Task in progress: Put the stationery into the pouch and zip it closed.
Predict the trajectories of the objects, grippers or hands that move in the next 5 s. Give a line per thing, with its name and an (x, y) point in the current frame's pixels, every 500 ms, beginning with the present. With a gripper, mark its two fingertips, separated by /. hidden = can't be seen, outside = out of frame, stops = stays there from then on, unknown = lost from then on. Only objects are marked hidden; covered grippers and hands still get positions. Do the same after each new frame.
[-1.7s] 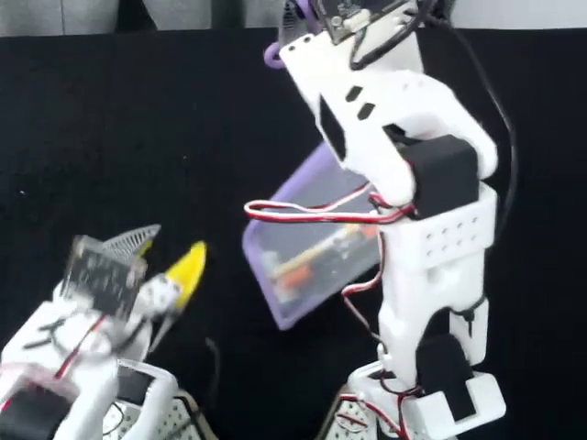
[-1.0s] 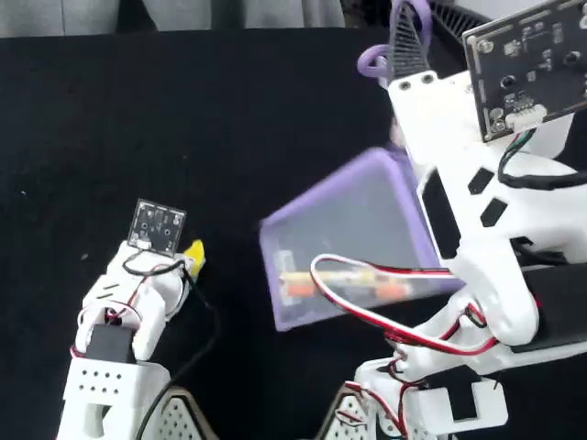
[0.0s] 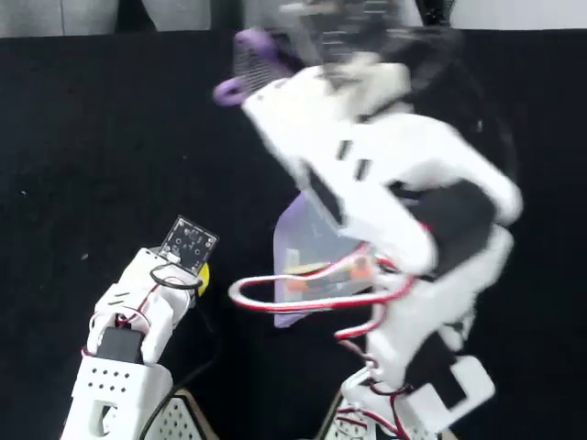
purple mesh zipper pouch: (338, 244) (339, 244) (340, 243) (341, 241) (341, 240) (341, 240) (340, 238) (350, 234) (352, 231) (349, 228) (346, 228)
green and white glue stick: hidden hidden hidden hidden (172, 275) hidden (35, 213) hidden hidden (96, 274) (96, 274)
left gripper: (182, 254)/(206, 266) (180, 252)/(204, 269) (179, 249)/(204, 267) (182, 245)/(209, 260) (186, 242)/(212, 258) (142, 166)/(168, 179) (31, 186)/(67, 179) (51, 191)/(84, 186) (81, 190)/(112, 190) (86, 202)/(118, 206) (81, 243)/(109, 257)
right gripper: (237, 35)/(248, 27) (241, 43)/(252, 37) (248, 47)/(260, 40) (259, 42)/(271, 36) (266, 38)/(278, 32) (266, 38)/(278, 33) (262, 26)/(274, 21) (333, 5)/(346, 3) (352, 0)/(365, 0) (352, 0)/(365, 0) (345, 0)/(358, 0)

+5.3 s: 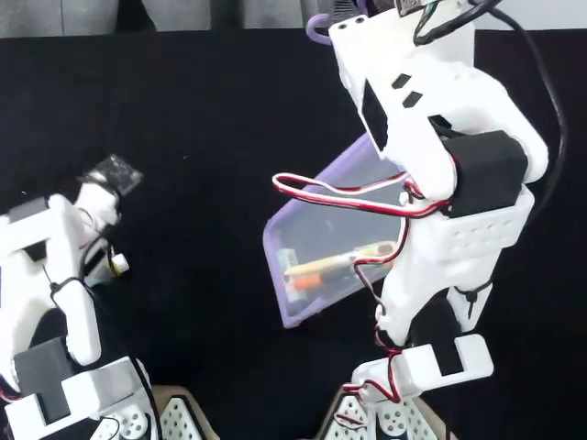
purple mesh zipper pouch: (342, 227) (338, 228) (337, 228) (337, 228) (337, 228) (337, 228) (324, 231) (303, 233) (247, 233) (232, 231) (217, 229)
green and white glue stick: (96, 274) hidden hidden hidden hidden hidden hidden (107, 214) (99, 215) (98, 203) (97, 191)
left gripper: (92, 254)/(117, 274) (104, 253)/(131, 272) (109, 252)/(135, 270) (109, 252)/(135, 269) (108, 252)/(134, 267) (108, 259)/(128, 275) (87, 217)/(111, 217) (68, 184)/(93, 172) (56, 193)/(75, 178) (51, 182)/(72, 167) (46, 171)/(69, 156)
right gripper: (334, 0)/(347, 0) (312, 0)/(324, 0) (304, 0)/(316, 0) (304, 0)/(316, 0) (304, 0)/(316, 0) (304, 0)/(316, 0) (266, 0)/(278, 0) (223, 0)/(235, 0) (155, 0)/(169, 0) (188, 8)/(201, 5) (222, 16)/(234, 10)

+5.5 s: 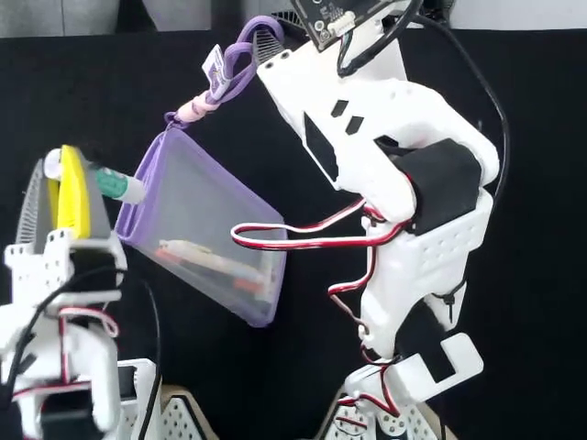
purple mesh zipper pouch: (202, 226) (221, 223) (241, 221) (259, 223) (264, 223) (280, 223) (235, 215) (232, 217) (275, 236) (273, 245) (239, 256)
green and white glue stick: (95, 179) (134, 183) (176, 187) (221, 189) (237, 188) (269, 196) (256, 264) (250, 257) (268, 265) (278, 272) (252, 282)
left gripper: (40, 159)/(66, 145) (89, 159)/(114, 149) (141, 159)/(166, 154) (195, 157)/(223, 162) (216, 156)/(245, 163) (262, 162)/(298, 174) (223, 171)/(267, 192) (127, 275)/(177, 305) (152, 283)/(195, 307) (153, 292)/(195, 316) (150, 297)/(192, 320)
right gripper: (255, 24)/(267, 15) (257, 22)/(269, 13) (259, 20)/(272, 11) (260, 19)/(272, 10) (260, 19)/(272, 10) (260, 19)/(272, 10) (260, 21)/(271, 11) (265, 25)/(277, 15) (251, 7)/(265, 3) (206, 1)/(222, 0) (118, 33)/(134, 18)

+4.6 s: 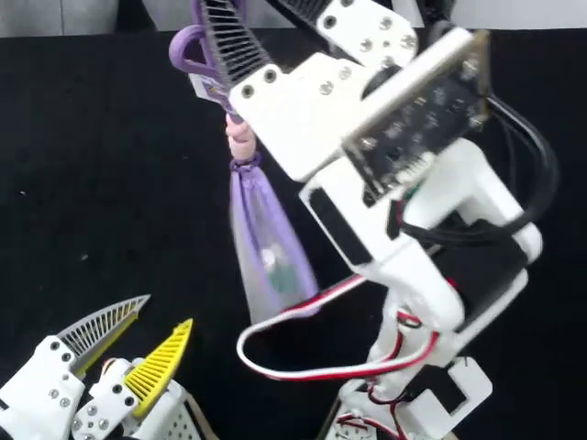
purple mesh zipper pouch: (270, 246) (231, 258) (219, 270) (206, 282) (235, 297) (265, 361) (254, 353) (210, 308) (195, 293) (211, 313) (223, 335)
green and white glue stick: (280, 273) (245, 284) (240, 285) (235, 287) (249, 302) hidden hidden (207, 291) (209, 298) (225, 314) (233, 341)
left gripper: (150, 295)/(193, 319) (150, 297)/(192, 321) outside outside (74, 353)/(127, 383) (143, 314)/(180, 344) (155, 307)/(189, 335) (94, 342)/(142, 369) (100, 330)/(147, 352) (118, 307)/(157, 329) (133, 296)/(169, 319)
right gripper: (195, 0)/(212, 0) (99, 41)/(115, 23) (154, 95)/(167, 78) (209, 148)/(219, 134) (286, 200)/(296, 187) (282, 197)/(291, 185) (246, 111)/(255, 103) (267, 121)/(276, 113) (288, 146)/(298, 138) (319, 182)/(330, 173) (317, 179)/(327, 170)

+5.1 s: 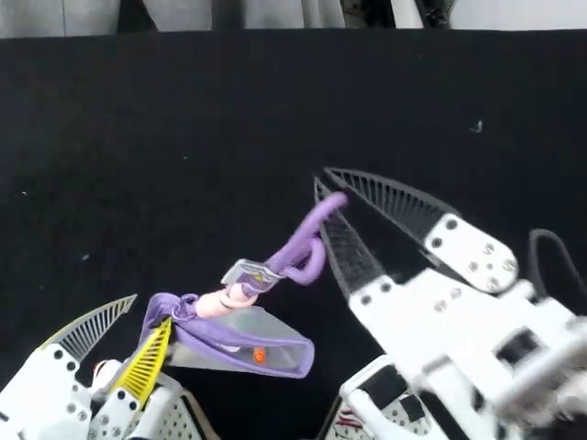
purple mesh zipper pouch: (225, 340) (250, 284) (271, 228) (271, 174) (257, 151) (270, 191) (301, 257) (292, 245) (261, 223) (231, 235) (223, 263)
green and white glue stick: (234, 346) (253, 306) (269, 274) hidden (271, 165) hidden (289, 301) (294, 282) (278, 264) (266, 256) (265, 273)
left gripper: (137, 294)/(172, 317) (142, 297)/(177, 321) (148, 298)/(182, 324) (157, 295)/(189, 321) (160, 294)/(192, 319) (160, 294)/(192, 319) (160, 294)/(193, 318) (160, 293)/(193, 319) (159, 294)/(194, 318) (146, 299)/(184, 322) (137, 284)/(177, 304)
right gripper: (315, 177)/(325, 168) (333, 79)/(346, 75) (339, 0)/(353, 0) (290, 0)/(305, 0) (257, 0)/(273, 0) (260, 0)/(279, 0) (337, 0)/(356, 0) (316, 0)/(333, 0) (191, 0)/(205, 0) (93, 5)/(106, 0) (98, 26)/(108, 12)

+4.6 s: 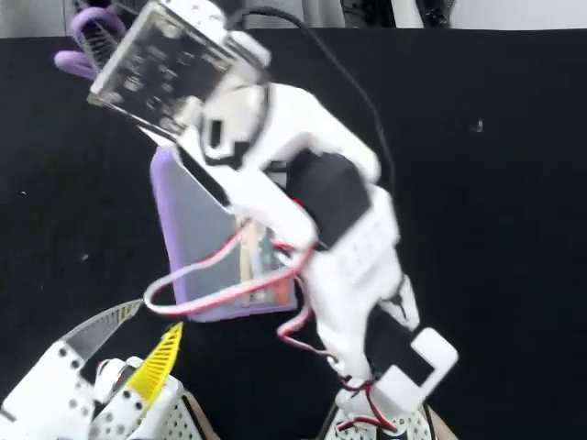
purple mesh zipper pouch: (226, 238) (223, 269) (240, 270) (243, 277) (246, 283) (249, 290) (231, 290) (213, 291) (195, 291) (171, 295) (147, 298)
green and white glue stick: (264, 255) (265, 278) (273, 279) hidden hidden hidden hidden hidden hidden hidden hidden
left gripper: (143, 301)/(182, 323) (136, 280)/(176, 299) (172, 266)/(208, 292) (184, 271)/(219, 299) (197, 276)/(229, 306) (210, 281)/(239, 313) (190, 293)/(217, 317) (170, 304)/(194, 322) (150, 315)/(172, 327) (131, 322)/(153, 333) (112, 328)/(135, 339)
right gripper: (76, 6)/(89, 0) (104, 30)/(113, 15) (215, 118)/(225, 104) (234, 134)/(245, 121) (254, 150)/(264, 137) (273, 166)/(284, 154) (310, 112)/(322, 103) (347, 59)/(360, 51) (383, 5)/(398, 0) (398, 3)/(413, 0) (413, 0)/(427, 0)

